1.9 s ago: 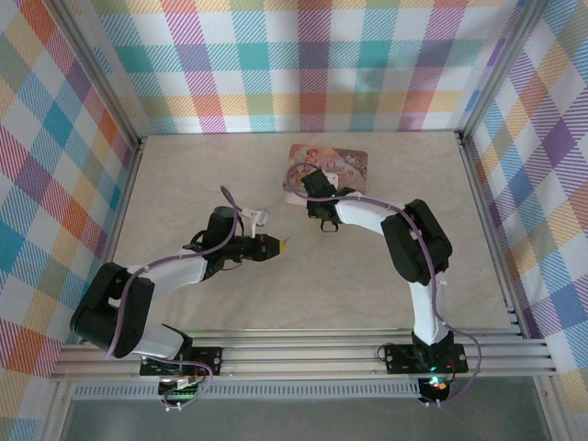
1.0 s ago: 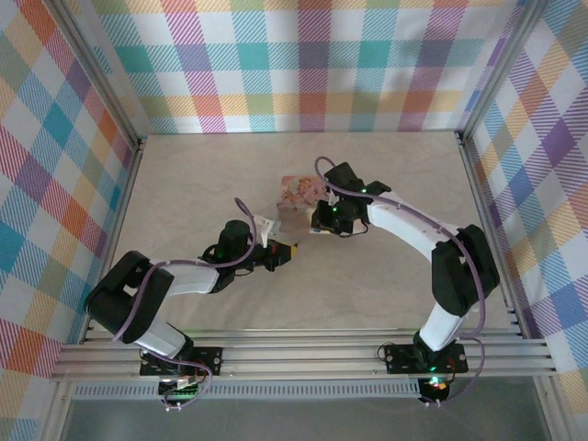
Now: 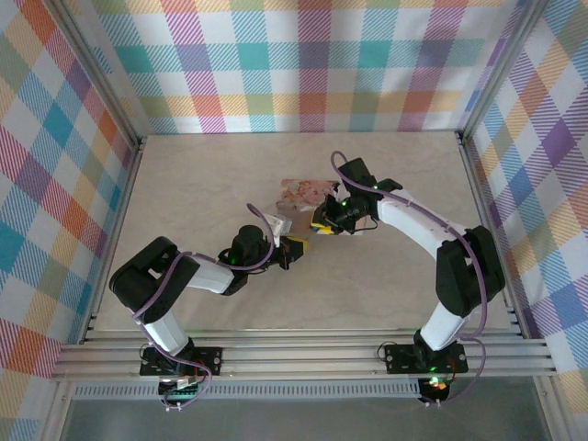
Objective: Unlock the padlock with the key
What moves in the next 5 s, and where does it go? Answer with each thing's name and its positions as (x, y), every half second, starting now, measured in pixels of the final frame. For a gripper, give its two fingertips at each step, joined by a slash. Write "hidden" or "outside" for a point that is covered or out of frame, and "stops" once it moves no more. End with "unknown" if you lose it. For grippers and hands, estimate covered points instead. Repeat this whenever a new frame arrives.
robot's left gripper: (307, 243)/(307, 243) (307, 239)/(307, 239) (308, 239)/(308, 239) (309, 237)/(309, 237) (310, 237)/(310, 237) (310, 240)/(310, 240) (311, 239)/(311, 239) (309, 233)/(309, 233) (309, 232)/(309, 232) (311, 233)/(311, 233) (313, 231)/(313, 231)

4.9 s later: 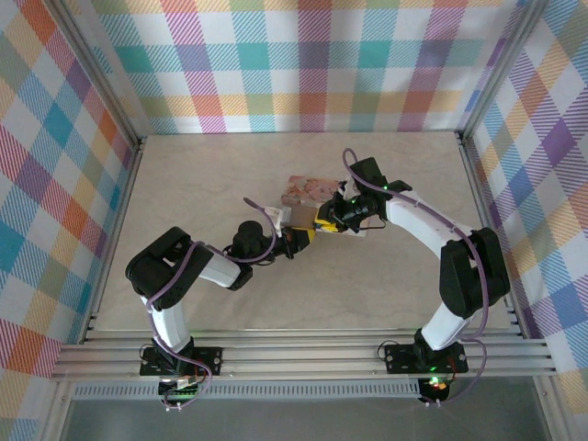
small blue padlock: (318, 226) (320, 232) (315, 253) (310, 254) (310, 254) (310, 255) (311, 255) (312, 255) (313, 254) (316, 255) (321, 257)
small metal key: (314, 232) (316, 237) (311, 257) (307, 258) (306, 259) (307, 260) (309, 260) (309, 260) (310, 260) (312, 260) (316, 262)
robot's left gripper: (313, 231)/(313, 231) (315, 238)/(315, 238) (311, 262)/(311, 262) (306, 262)/(306, 262) (306, 263)/(306, 263) (308, 264)/(308, 264) (309, 264)/(309, 264) (309, 263)/(309, 263) (305, 260)/(305, 260) (314, 262)/(314, 262) (315, 261)/(315, 261)
robot's right gripper: (317, 222)/(320, 225) (318, 228)/(322, 231) (314, 250)/(318, 252) (310, 248)/(325, 256) (310, 248)/(325, 258) (306, 246)/(320, 256) (306, 246)/(315, 252) (310, 249)/(314, 251) (312, 250)/(315, 252) (313, 254)/(327, 264) (318, 257)/(331, 268)

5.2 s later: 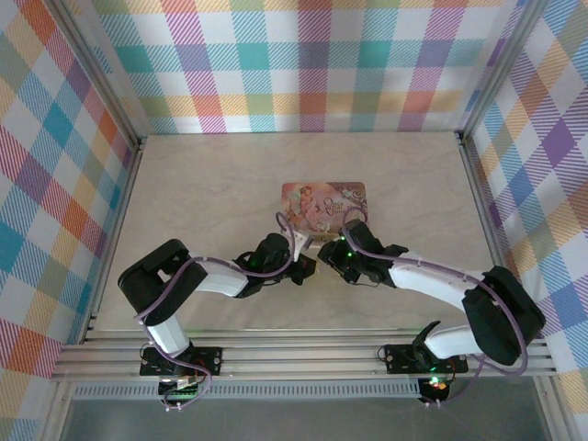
pink illustrated tin box: (324, 215) (326, 218) (327, 218) (327, 218) (326, 216) (329, 216) (333, 216) (335, 216) (334, 216) (327, 210) (317, 203)
small blue padlock: (322, 258) (326, 259) (327, 258) (326, 257) (329, 257) (337, 257) (348, 258) (351, 255) (351, 250) (340, 240) (328, 233)
small metal key: (318, 263) (323, 265) (323, 264) (323, 263) (325, 263) (333, 263) (344, 263) (347, 260) (347, 255) (336, 246) (324, 239)
robot's left gripper: (317, 263)/(317, 263) (322, 267)/(322, 267) (320, 265)/(320, 265) (319, 264)/(319, 264) (324, 266)/(324, 266) (320, 262)/(327, 267) (313, 258)/(320, 263) (310, 259)/(317, 264) (306, 256)/(314, 261) (304, 253)/(312, 258) (299, 253)/(307, 257)
robot's right gripper: (322, 256)/(333, 265) (323, 257)/(335, 267) (324, 258)/(331, 263) (325, 258)/(328, 259) (328, 259)/(328, 259) (332, 258)/(332, 258) (348, 255)/(348, 255) (355, 252)/(355, 253) (351, 248)/(352, 248) (349, 238)/(349, 238) (332, 230)/(332, 230)

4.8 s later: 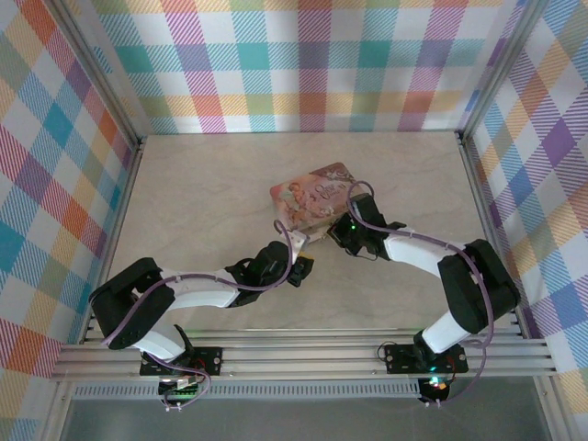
small blue padlock: (328, 232) (327, 234) (326, 236) (315, 249) (288, 284) (288, 290) stops
small metal key: (324, 238) (323, 240) (322, 243) (311, 255) (285, 279) stops
robot's left gripper: (301, 253)/(309, 258) (296, 252)/(304, 256) (284, 247)/(295, 251) (219, 240)/(251, 234) (203, 258)/(232, 244) (203, 261)/(231, 247) (186, 247)/(215, 231) (182, 224)/(215, 217) (177, 232)/(210, 228) (186, 228)/(218, 226) (184, 215)/(215, 212)
robot's right gripper: (331, 233)/(331, 233) (334, 230)/(334, 230) (341, 222)/(341, 222) (315, 249)/(315, 249) (286, 287)/(286, 287) (285, 287)/(295, 288) (304, 250)/(336, 245) (379, 226)/(413, 226) (403, 219)/(435, 226) (395, 214)/(426, 217) (394, 208)/(425, 212)

